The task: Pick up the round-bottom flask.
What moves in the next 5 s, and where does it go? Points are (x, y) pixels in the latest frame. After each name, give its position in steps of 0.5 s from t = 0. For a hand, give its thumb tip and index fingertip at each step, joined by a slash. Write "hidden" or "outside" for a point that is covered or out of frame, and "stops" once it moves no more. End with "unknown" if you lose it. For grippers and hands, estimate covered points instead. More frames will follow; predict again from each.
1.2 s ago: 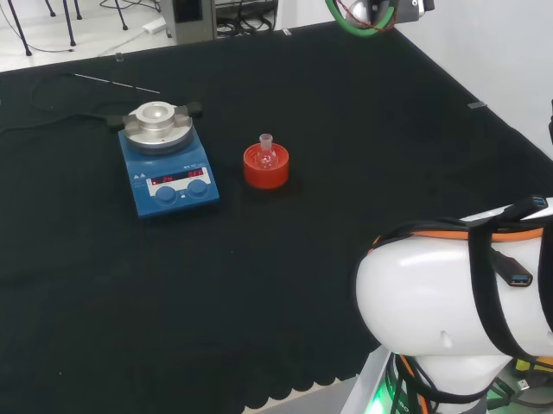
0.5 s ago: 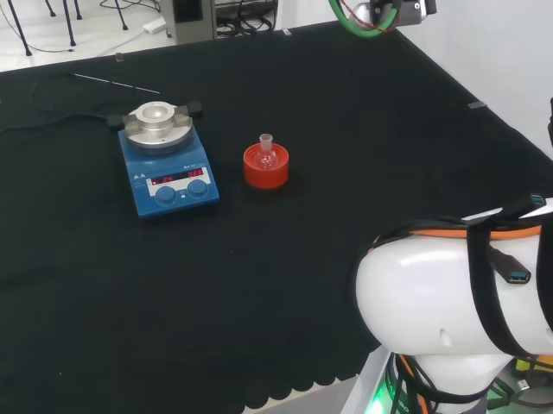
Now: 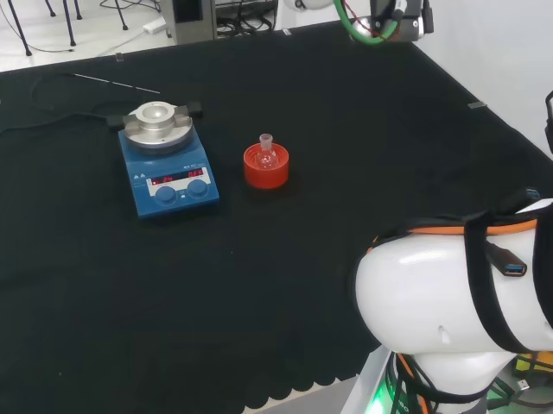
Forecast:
white and black robot hand: outside outside outside (254, 85)/(276, 49) (258, 84)/(279, 48) (261, 117)/(281, 84) (262, 143)/(281, 112) (259, 154)/(279, 124) stops

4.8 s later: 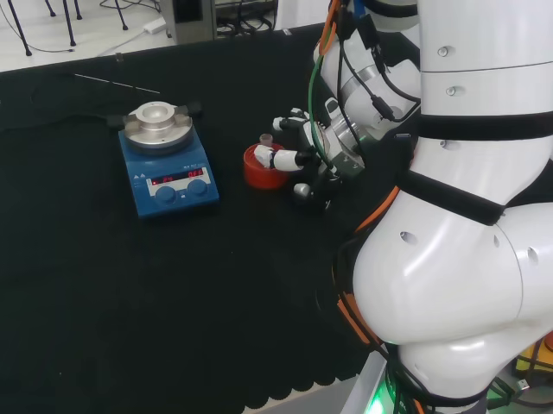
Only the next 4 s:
small glass round-bottom flask: (267, 154) (267, 154) (267, 154) (267, 154) (267, 154) (266, 153) (265, 151) (283, 135) (283, 118)
white and black robot hand: (257, 152)/(276, 125) (257, 151)/(275, 127) (253, 150)/(270, 127) (254, 150)/(269, 131) (255, 149)/(266, 136) (255, 147)/(263, 138) (255, 145)/(263, 136) (275, 126)/(283, 118) (275, 110)/(282, 101)

